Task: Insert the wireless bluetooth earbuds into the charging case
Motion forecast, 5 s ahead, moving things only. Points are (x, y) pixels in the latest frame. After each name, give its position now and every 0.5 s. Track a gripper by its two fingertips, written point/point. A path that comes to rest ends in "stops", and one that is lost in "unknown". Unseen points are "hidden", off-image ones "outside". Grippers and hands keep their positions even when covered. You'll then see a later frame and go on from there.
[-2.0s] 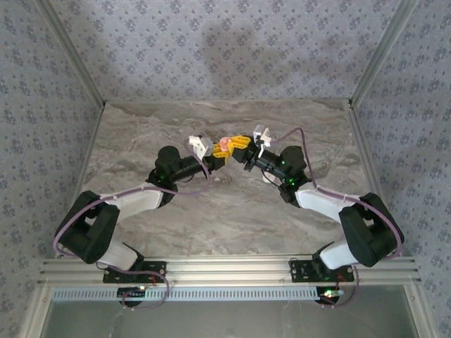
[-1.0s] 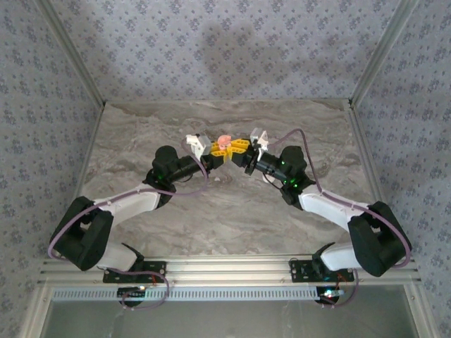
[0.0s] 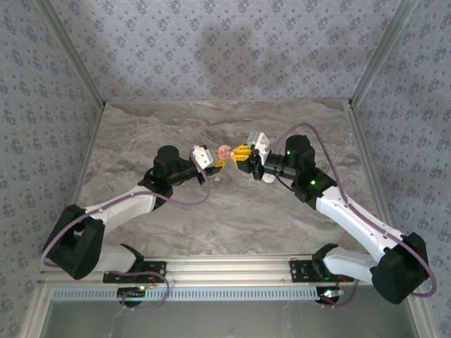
pink round charging case: (224, 152) (225, 154) (225, 155) (225, 155) (225, 156) (225, 157) (224, 158) (219, 156) (209, 152) (199, 148) (194, 147)
pink earbud: (230, 153) (229, 155) (229, 155) (230, 156) (229, 156) (229, 163) (231, 174) hidden hidden (251, 172) (251, 172)
robot's left gripper: (223, 156)/(225, 160) (225, 158)/(226, 162) (225, 158)/(226, 162) (224, 158)/(226, 162) (225, 160)/(226, 164) (223, 161)/(224, 165) (222, 163)/(224, 168) (216, 158)/(218, 161) (204, 152)/(207, 155) (195, 152)/(197, 155) (193, 153)/(196, 156)
robot's right gripper: (232, 157)/(234, 153) (230, 160)/(231, 157) (230, 158)/(231, 155) (231, 159)/(233, 156) (231, 160)/(232, 157) (231, 162)/(232, 159) (233, 164)/(235, 160) (243, 166)/(245, 163) (249, 160)/(255, 157) (257, 174)/(258, 165) (256, 176)/(252, 169)

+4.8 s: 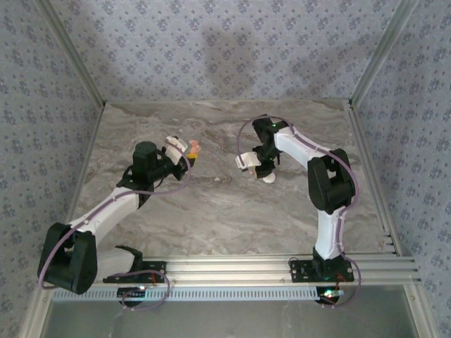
pink round charging case: (195, 147) (194, 148) (194, 148) (196, 149) (208, 149) (225, 148) (233, 145) (233, 143) (233, 142) (233, 142) (229, 146)
pink earbud: (251, 172) (251, 172) (251, 172) (247, 169) (236, 159) (240, 143) (240, 135) (236, 139) (235, 141) (236, 142) hidden
robot's left gripper: (193, 152)/(196, 154) (193, 153)/(195, 156) (192, 153)/(195, 156) (192, 154)/(195, 156) (207, 154)/(209, 157) (227, 153)/(229, 156) (234, 149)/(236, 152) stops
robot's right gripper: (257, 175)/(254, 167) (255, 175)/(251, 169) (254, 174)/(251, 169) (250, 173)/(248, 170) (237, 160)/(237, 157) (242, 143)/(244, 140) (238, 138)/(240, 136) (236, 141)/(237, 139) (235, 144)/(236, 142) stops

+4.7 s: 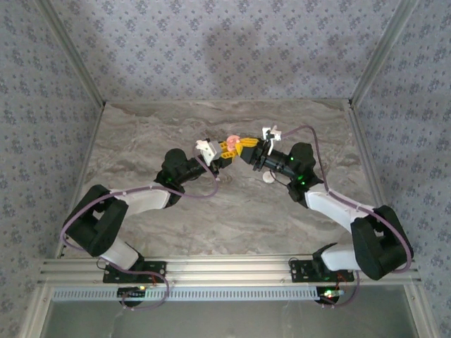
pink round charging case: (233, 142) (225, 148) (218, 154) (212, 157) (210, 157) (208, 155) (207, 156) (207, 156) (206, 155) (206, 155) (209, 157)
pink earbud: (237, 142) hidden hidden hidden hidden (258, 216) (258, 216) (258, 216) (258, 216) (257, 214) (258, 210)
robot's left gripper: (234, 147)/(236, 150) (232, 147)/(234, 150) (217, 158)/(220, 161) (211, 161)/(213, 165) (209, 161)/(212, 165) (207, 160)/(209, 163) (206, 160)/(209, 164) (205, 160)/(208, 163) (205, 160)/(208, 163) (204, 160)/(207, 163) (207, 162)/(210, 165)
robot's right gripper: (237, 145)/(238, 143) (238, 148)/(240, 147) (248, 175)/(250, 175) (256, 204)/(259, 205) (260, 213)/(263, 215) (260, 213)/(268, 216) (261, 212)/(268, 216) (258, 213)/(266, 218) (255, 211)/(261, 215) (256, 213)/(261, 216) (258, 202)/(262, 203)

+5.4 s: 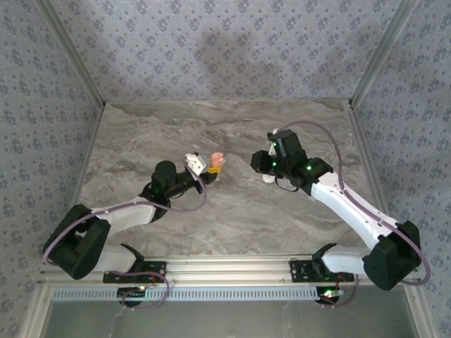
pink round charging case: (218, 159) (221, 155) (224, 151) stops
robot's left gripper: (217, 164)/(220, 167) (227, 156)/(229, 160) stops
robot's right gripper: (253, 161)/(256, 162) (232, 145)/(235, 144) (227, 147)/(231, 146) (228, 148)/(232, 146) (227, 151)/(234, 148) (233, 143)/(243, 140) (229, 148)/(234, 148) (228, 149)/(232, 149) (225, 152)/(228, 153) (222, 151)/(226, 151) (227, 146)/(231, 145)

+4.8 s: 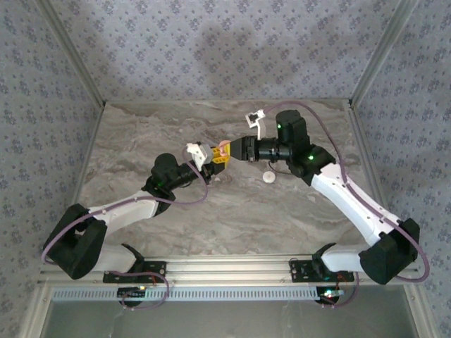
pink round charging case: (225, 148) (225, 149) (225, 150) (225, 151) (225, 151) (225, 151) (225, 151) (227, 155) (228, 159) (228, 158) (231, 154)
pink earbud: (226, 148) hidden hidden hidden hidden hidden hidden (229, 156) (230, 160) (229, 161) hidden
robot's left gripper: (227, 152)/(229, 156) (226, 156)/(228, 159) (225, 156)/(227, 160) (225, 156)/(227, 159) (225, 156)/(227, 159) (225, 156)/(227, 159) (225, 155)/(227, 159) (227, 160)/(229, 164) (227, 163)/(229, 167) (228, 164)/(229, 168) (230, 157)/(232, 160)
robot's right gripper: (225, 148)/(229, 148) (229, 144)/(239, 142) (225, 150)/(243, 148) (221, 150)/(240, 148) (219, 152)/(238, 149) (221, 153)/(240, 151) (222, 151)/(240, 149) (241, 150)/(254, 135) (235, 175)/(234, 150) (235, 173)/(233, 156) (249, 176)/(253, 162)

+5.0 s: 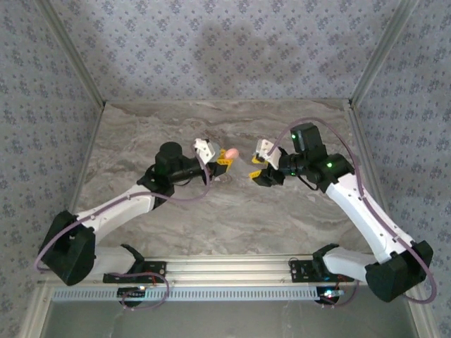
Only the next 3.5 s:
pink round charging case: (231, 154) (237, 161) (243, 168) (243, 173) (241, 177) stops
robot's left gripper: (230, 156)/(232, 160) (238, 158)/(240, 159) (243, 173)/(246, 172) (243, 176)/(247, 174) (229, 181)/(238, 178) (154, 146)/(179, 142) (122, 174)/(146, 169) (122, 167)/(145, 162)
robot's right gripper: (250, 175)/(253, 162) (266, 167)/(276, 166) (281, 170)/(291, 172) (282, 170)/(292, 173) (284, 172)/(295, 174) (305, 166)/(330, 171) (300, 162)/(324, 163) (299, 162)/(322, 163)

